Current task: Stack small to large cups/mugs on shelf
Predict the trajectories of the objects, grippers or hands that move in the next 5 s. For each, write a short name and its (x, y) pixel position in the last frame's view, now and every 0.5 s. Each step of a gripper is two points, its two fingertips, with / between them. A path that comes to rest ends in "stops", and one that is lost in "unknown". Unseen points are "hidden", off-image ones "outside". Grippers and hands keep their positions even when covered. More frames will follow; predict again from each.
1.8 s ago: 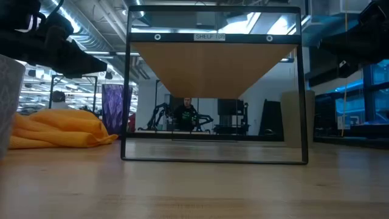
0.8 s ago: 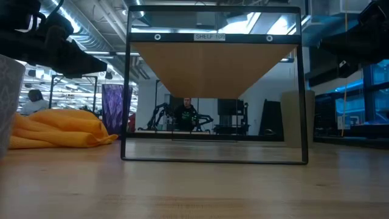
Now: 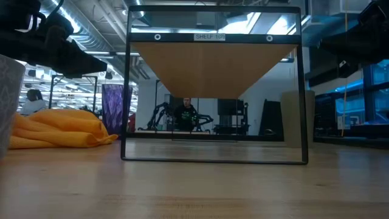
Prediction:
robot's right gripper: (321, 35)/(319, 38) (321, 35)/(319, 38) (320, 30)/(319, 32) (320, 26)/(319, 29) (320, 25)/(319, 28) outside/(322, 1) outside outside stops

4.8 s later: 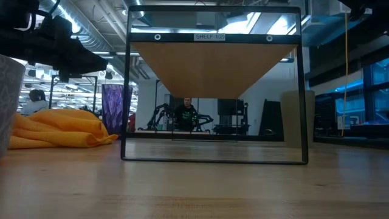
robot's left gripper: (106, 67)/(107, 63) (107, 53)/(108, 46) (106, 43)/(106, 35) (106, 40)/(105, 32) (97, 31)/(98, 24) (62, 37)/(58, 31) (5, 41)/outside outside outside outside outside

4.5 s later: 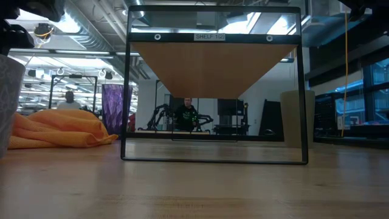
grey patterned mug: (6, 105) (8, 102) (17, 84) (37, 42) (103, 9) (152, 8) (186, 8) (197, 10) (207, 11) stops
robot's left gripper: outside outside outside (47, 31)/(47, 31) outside outside outside outside outside (208, 1)/(208, 1) (208, 1)/(207, 1)

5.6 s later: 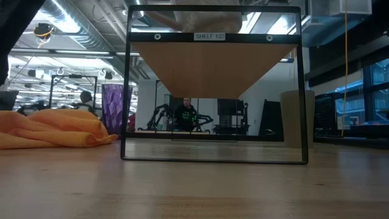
robot's left gripper: (208, 3)/(208, 3) (209, 9)/(209, 8) (210, 11)/(209, 10) (208, 11)/(207, 10) (218, 6)/(216, 2) (218, 10)/(216, 6) (224, 18)/(222, 15) (223, 13)/(221, 11) (228, 11)/(226, 8) (229, 9)/(228, 6) (219, 12)/(218, 10)
robot's right gripper: outside outside (239, 13)/(240, 16) (228, 17)/(229, 21) (227, 18)/(228, 22) (231, 14)/(231, 17) (238, 10)/(239, 14) (239, 22)/(240, 25) (237, 35)/(238, 38) (235, 44)/(236, 46) (235, 44)/(236, 46)

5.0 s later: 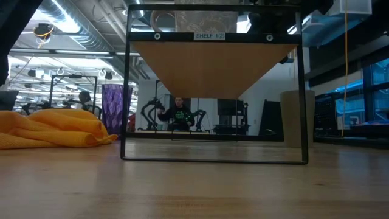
robot's left gripper: (219, 12)/(218, 10) (178, 28)/(177, 26) (172, 5)/(171, 2) (177, 1)/outside outside outside outside stops
robot's right gripper: (235, 44)/(236, 46) (237, 44)/(238, 47) (238, 45)/(239, 48) (229, 19)/(229, 21) outside outside (293, 25)/(293, 26) (308, 60)/(313, 64) (304, 81)/(311, 85) (302, 95)/(310, 98) (302, 102)/(306, 103)

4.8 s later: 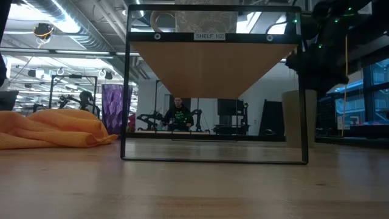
beige cup: (300, 119) (297, 110) (293, 63) (264, 29) (232, 21) hidden hidden hidden hidden hidden hidden
robot's left gripper: outside outside (166, 2)/(166, 0) outside outside (127, 5)/(127, 3) (120, 6)/(120, 3) (121, 7)/(120, 5) (123, 11)/(123, 10) (113, 37)/(114, 36) (109, 56)/(113, 54)
robot's right gripper: (304, 102)/(309, 103) (300, 96)/(301, 96) (296, 54)/(296, 54) (264, 28)/(264, 29) (228, 26)/(228, 26) (212, 31)/(212, 31) (206, 28)/(208, 31) (205, 28)/(208, 31) (207, 15)/(209, 19) outside outside/(238, 7)

